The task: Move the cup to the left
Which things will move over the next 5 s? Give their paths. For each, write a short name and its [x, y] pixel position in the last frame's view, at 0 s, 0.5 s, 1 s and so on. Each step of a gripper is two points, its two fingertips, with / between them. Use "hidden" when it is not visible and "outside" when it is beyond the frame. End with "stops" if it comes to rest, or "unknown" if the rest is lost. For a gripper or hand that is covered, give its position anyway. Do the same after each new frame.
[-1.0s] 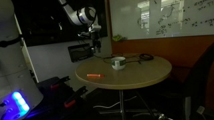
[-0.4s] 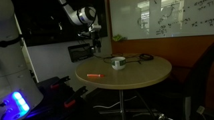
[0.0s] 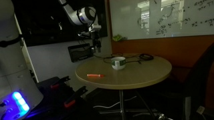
white and green cup: [118, 63] [118, 63] [118, 63] [118, 63] [118, 63] [118, 63] [118, 63] [116, 63] [105, 62] [100, 63] [98, 64]
gripper: [95, 53]/[99, 52] [100, 52]/[103, 51] [108, 59]/[110, 56] [109, 58]/[115, 55] [105, 60]/[113, 59] [108, 67]/[115, 66] [112, 67]/[114, 66] [110, 65]/[111, 65] [100, 64]/[101, 64] [93, 66]/[94, 66] [94, 67]/[95, 67]

